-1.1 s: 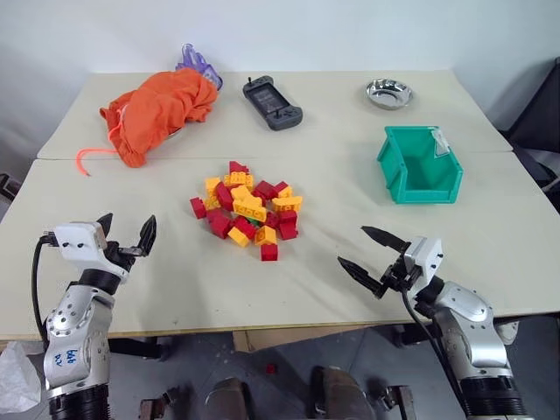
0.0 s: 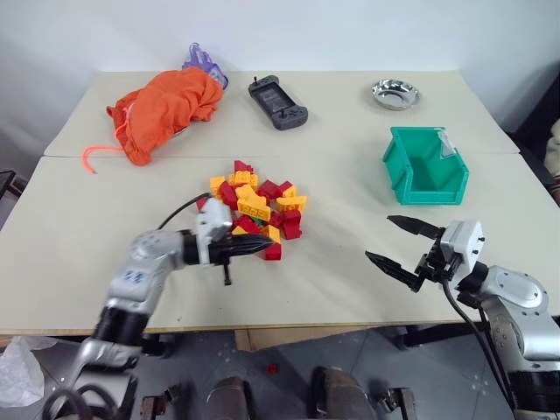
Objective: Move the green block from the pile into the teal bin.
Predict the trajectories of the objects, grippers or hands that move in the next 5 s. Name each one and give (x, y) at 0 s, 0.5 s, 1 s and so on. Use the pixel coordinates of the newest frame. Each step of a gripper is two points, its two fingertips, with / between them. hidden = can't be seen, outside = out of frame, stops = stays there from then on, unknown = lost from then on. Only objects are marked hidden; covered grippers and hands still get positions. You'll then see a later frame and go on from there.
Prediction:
green block: (255, 213) (255, 213) (255, 213) (255, 213) (258, 212) (258, 210) (259, 206) (310, 211) (375, 239) (379, 251) (381, 253)
long yellow block: (252, 210) (264, 180) (270, 165) (270, 166) (273, 166) (275, 166) (275, 166) (275, 166) (272, 166) (273, 166) (277, 166)
yellow block: (248, 196) (249, 182) (248, 172) (248, 172) (251, 172) (253, 172) (253, 172) (253, 172) (250, 172) (252, 172) (255, 171)
small yellow block: (240, 236) (240, 236) (240, 236) (240, 236) (243, 236) (237, 240) (228, 244) (230, 242) hidden (229, 243) (233, 242)
small red block: (247, 228) (247, 228) (247, 230) (250, 231) (253, 231) (246, 234) (237, 237) (240, 236) hidden (238, 237) (243, 236)
left gripper: (270, 238)/(274, 241) (264, 195)/(268, 199) (239, 216)/(242, 220) (197, 227)/(205, 240) (227, 204)/(241, 224) (257, 198)/(270, 218) (253, 202)/(261, 220) (306, 204)/(309, 223) (357, 213)/(355, 240) (291, 204)/(291, 245) (254, 221)/(255, 266)
right gripper: (387, 217)/(365, 252) (380, 218)/(356, 253) (373, 218)/(349, 253) (366, 216)/(342, 251) (361, 216)/(339, 251) (362, 217)/(338, 252) (365, 220)/(339, 254) (396, 233)/(365, 263) (434, 244)/(400, 271) (406, 239)/(382, 268) (380, 240)/(362, 263)

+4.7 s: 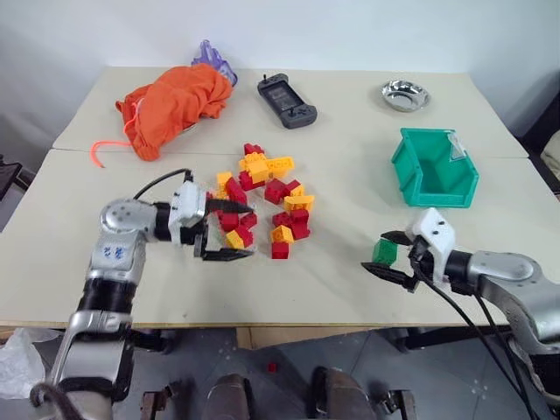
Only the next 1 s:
green block: (385, 253) (379, 254) (429, 176)
left gripper: (254, 209)/(254, 253) (255, 229)/(255, 275) (247, 211)/(260, 249)
right gripper: (381, 235)/(361, 263) (379, 242)/(363, 262) (426, 167)/(418, 183)

